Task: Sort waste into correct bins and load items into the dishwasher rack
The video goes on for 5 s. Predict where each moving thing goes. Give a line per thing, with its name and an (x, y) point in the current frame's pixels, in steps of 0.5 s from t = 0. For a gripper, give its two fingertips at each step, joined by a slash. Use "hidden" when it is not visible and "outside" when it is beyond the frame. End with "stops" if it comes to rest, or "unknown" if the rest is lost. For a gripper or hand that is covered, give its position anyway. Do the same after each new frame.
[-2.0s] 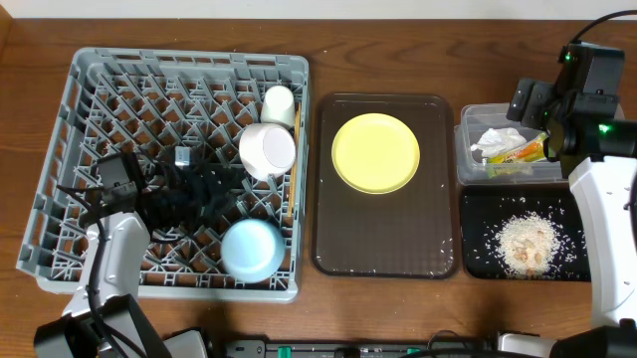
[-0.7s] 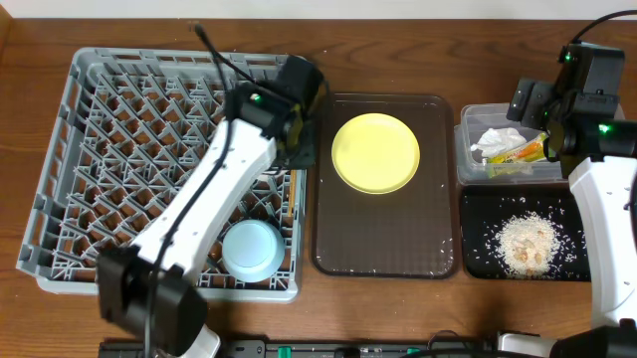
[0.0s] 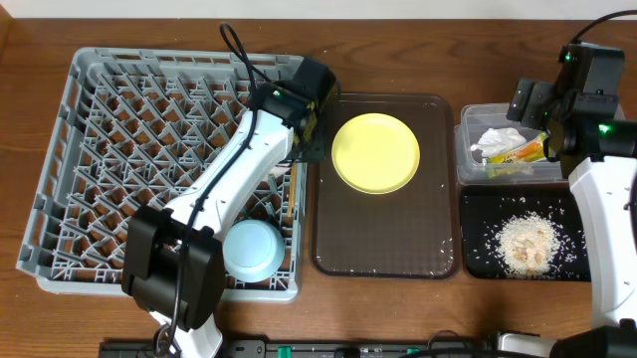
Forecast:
robot's left gripper: (288, 153)/(306, 152) (289, 166)/(304, 165) (297, 158)/(306, 158) (297, 155)/(302, 155) (292, 150)/(307, 150) (327, 119)/(328, 119) (384, 168)/(385, 168) (394, 207)/(395, 208) (387, 179)/(388, 179) (394, 197)/(395, 197) (384, 180)/(385, 180)

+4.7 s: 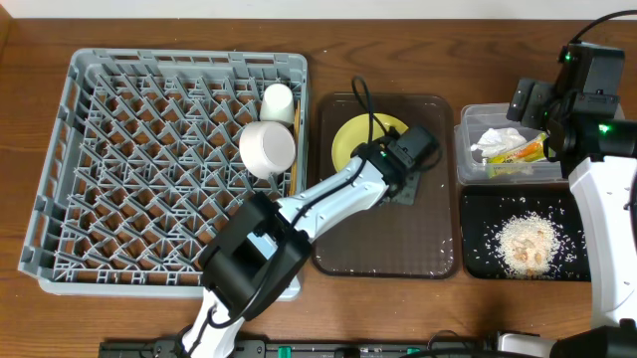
yellow plate: (375, 153) (382, 172) (389, 189) (394, 198) (393, 195) (388, 182) (360, 165) (299, 143) (238, 121) (203, 110) (206, 116)
robot's left gripper: (393, 186)/(394, 186) (383, 186)/(384, 186) (412, 228)/(414, 228) (359, 174)/(375, 174) (342, 183)/(357, 184) (356, 188)/(357, 188) (299, 122)/(301, 122) (165, 87)/(167, 87) (175, 96)/(175, 96) (200, 109)/(204, 110) (204, 113)/(239, 117)

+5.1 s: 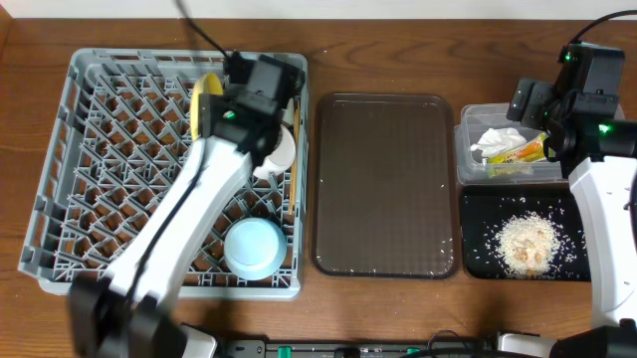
robot's left gripper: (205, 110)/(247, 111) (204, 113)/(256, 102) (205, 119)/(258, 109) stops
robot's right gripper: (526, 94)/(584, 108) (526, 94)/(584, 108) (526, 94)/(584, 108) (526, 94)/(584, 108) (526, 94)/(584, 108) (526, 94)/(584, 108) (526, 94)/(584, 108) (526, 94)/(584, 108) (548, 97)/(622, 113) (607, 224)/outside (543, 222)/(619, 226)

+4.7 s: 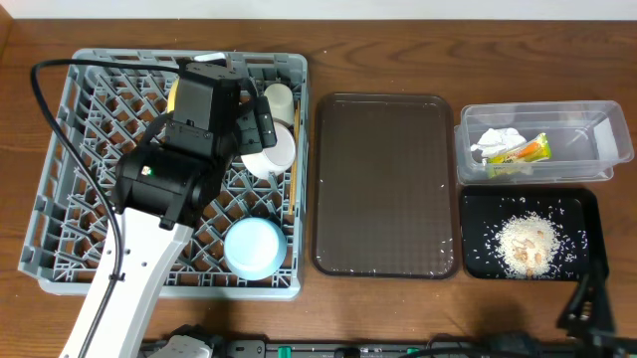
robot's left gripper: (207, 120)/(261, 109) (207, 120)/(261, 109) (207, 120)/(261, 109) (207, 120)/(261, 109) (207, 120)/(261, 109) (203, 130)/(257, 119) (156, 216)/(207, 200) (147, 190)/(186, 183) (174, 196)/(211, 189) (183, 204)/(230, 203) (186, 203)/(234, 204)
robot's right gripper: (595, 255)/outside (516, 196)/(583, 197) (483, 191)/(536, 194) (471, 201)/(521, 206) stops

